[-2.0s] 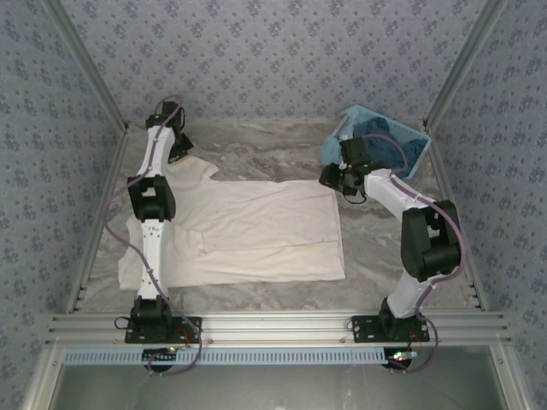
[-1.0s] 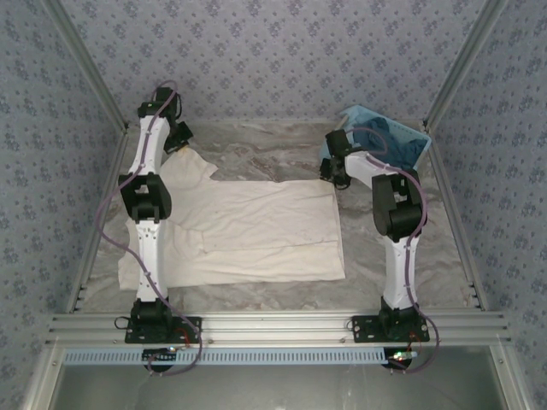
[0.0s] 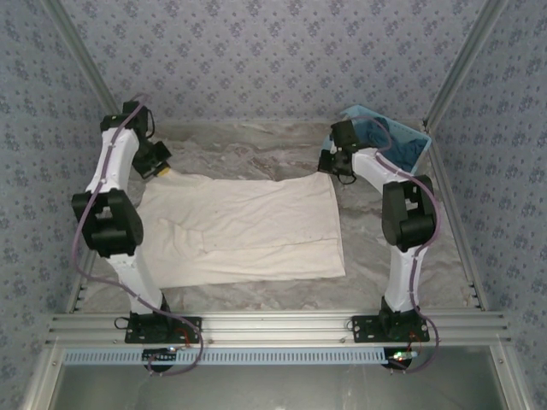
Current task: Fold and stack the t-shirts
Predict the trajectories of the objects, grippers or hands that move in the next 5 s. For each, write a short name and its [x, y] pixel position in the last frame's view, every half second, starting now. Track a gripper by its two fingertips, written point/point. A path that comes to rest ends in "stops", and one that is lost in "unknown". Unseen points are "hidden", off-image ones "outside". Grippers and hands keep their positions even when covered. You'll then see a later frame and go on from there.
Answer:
cream printed t-shirt: [235, 229] [238, 235] [235, 243] [233, 248] [232, 248] [232, 249] [232, 249] [242, 242] [257, 228] stops
robot's left gripper: [159, 166]/[159, 166] [144, 188]/[144, 188] [124, 216]/[124, 216] [128, 246]/[128, 246] [129, 249]/[129, 249] [127, 254]/[135, 244] [151, 218]/[153, 214] [151, 227]/[152, 225] [174, 195]/[178, 189] [200, 206]/[209, 201] [211, 219]/[220, 216]
robot's right gripper: [325, 165]/[326, 165] [336, 178]/[336, 178] [335, 200]/[336, 200] [342, 222]/[342, 222] [343, 227]/[343, 228] [340, 231]/[353, 235] [325, 212]/[328, 213] [333, 207]/[337, 209] [343, 188]/[352, 192] [316, 179]/[331, 184] [314, 180]/[329, 186]

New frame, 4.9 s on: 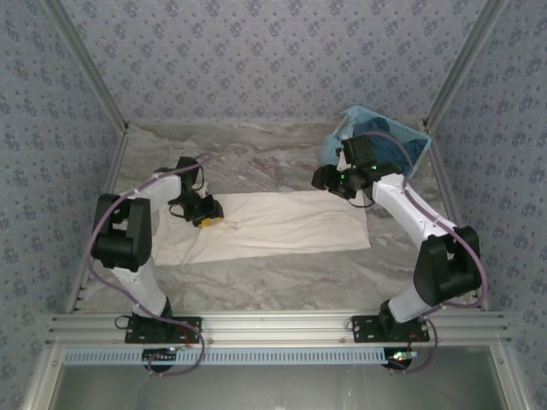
robot's left gripper: [209, 218]/[218, 214] [221, 235]/[226, 233] [232, 238]/[242, 233] [225, 233]/[229, 231] [168, 225]/[173, 219] [165, 230]/[171, 224] [165, 226]/[169, 222] [167, 222]/[167, 222] [159, 212]/[159, 212] [156, 199]/[156, 199] [142, 205]/[151, 198]
robot's right gripper: [315, 181]/[329, 186] [315, 182]/[329, 187] [315, 195]/[329, 200] [303, 204]/[316, 208] [272, 201]/[283, 203] [271, 202]/[282, 204] [271, 203]/[281, 205] [271, 203]/[281, 205] [271, 203]/[281, 205] [271, 203]/[281, 205] [300, 198]/[312, 202]

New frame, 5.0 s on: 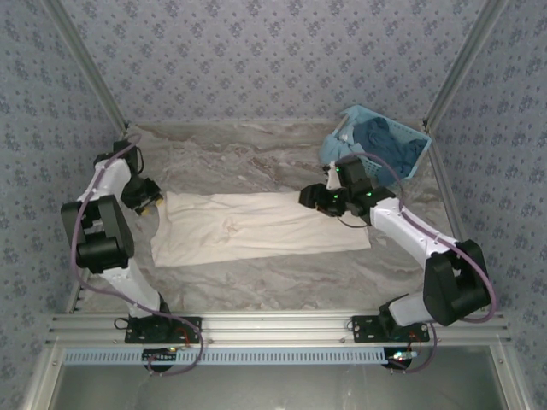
cream printed t-shirt: [259, 225] [259, 225] [259, 225] [258, 226] [259, 225] [261, 217] [263, 210] [267, 205] [273, 205] [279, 205] [280, 205]
robot's left gripper: [142, 205]/[151, 199] [173, 201]/[181, 193] [168, 197]/[173, 191] [157, 200]/[159, 198] [148, 205]/[150, 203] [200, 227]/[202, 225] [193, 215]/[194, 213] [239, 148]/[240, 146] [260, 140]/[268, 132] [241, 174]/[251, 168] [240, 277]/[253, 272]
robot's right gripper: [300, 198]/[311, 202] [333, 204]/[344, 208] [334, 206]/[344, 210] [339, 213]/[347, 216] [341, 214]/[350, 217] [347, 209]/[357, 212] [342, 232]/[352, 235] [299, 267]/[309, 272] [267, 261]/[279, 269] [311, 229]/[326, 239] [316, 258]/[331, 266]

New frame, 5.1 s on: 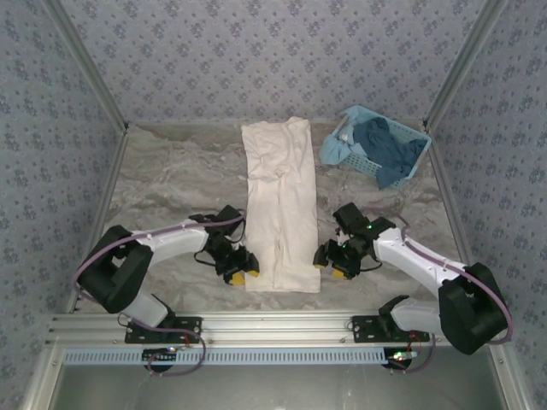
cream printed t-shirt: [280, 205] [282, 206] [282, 206] [280, 198] [278, 189] [276, 182] [277, 181] [277, 179] [276, 179] [275, 179] [274, 199]
robot's left gripper: [246, 274]/[258, 269] [263, 277]/[263, 277] [256, 282]/[256, 282] [252, 281]/[252, 281] [251, 234]/[251, 234] [249, 181]/[251, 178] [233, 191]/[243, 181] [239, 235]/[248, 223] [246, 230]/[251, 223] [249, 223]/[249, 223] [239, 255]/[239, 255]
robot's right gripper: [316, 265]/[332, 273] [311, 278]/[325, 286] [321, 286]/[322, 286] [313, 278]/[314, 279] [311, 245]/[312, 245] [302, 182]/[303, 182] [304, 174]/[318, 182] [307, 225]/[321, 235] [307, 226]/[315, 233] [308, 224]/[309, 224] [311, 257]/[311, 257]

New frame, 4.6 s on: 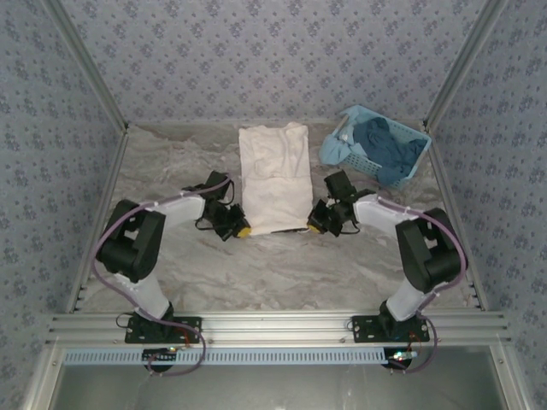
cream printed t-shirt: [275, 179] [274, 204] [273, 229] [272, 237] [271, 234] [271, 233] [271, 233] [260, 221] [211, 184] [170, 159] [168, 157]
robot's left gripper: [247, 226]/[247, 226] [239, 257]/[239, 257] [238, 243]/[238, 243] [231, 211]/[231, 211] [222, 195]/[229, 185] [250, 256]/[260, 240] [281, 268]/[290, 250] [288, 235]/[288, 233] [222, 201]/[222, 197] [174, 177]/[176, 171] [178, 170]/[183, 159]
robot's right gripper: [309, 225]/[309, 226] [312, 259]/[313, 259] [314, 242]/[315, 242] [302, 204]/[302, 204] [306, 186]/[317, 195] [315, 226]/[326, 236] [317, 222]/[326, 234] [326, 220]/[334, 232] [326, 216]/[333, 229] [321, 205]/[329, 217] [315, 199]/[322, 211]

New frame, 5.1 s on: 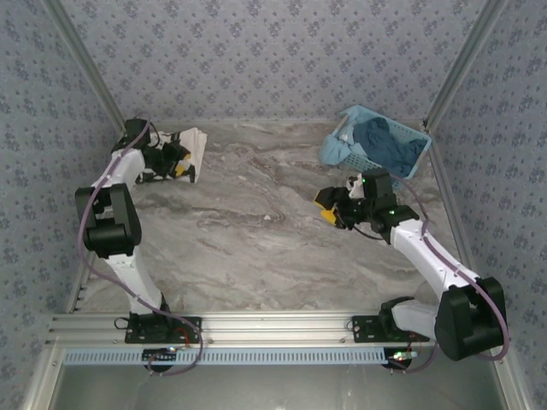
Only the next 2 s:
robot's left gripper: [179, 162]/[184, 152] [152, 173]/[165, 147] [119, 230]/[147, 211] [138, 211]/[165, 199] [145, 203]/[173, 194]
robot's right gripper: [313, 199]/[321, 210] [324, 174]/[341, 188] [371, 205]/[402, 215] [375, 202]/[404, 209] [374, 198]/[404, 203]

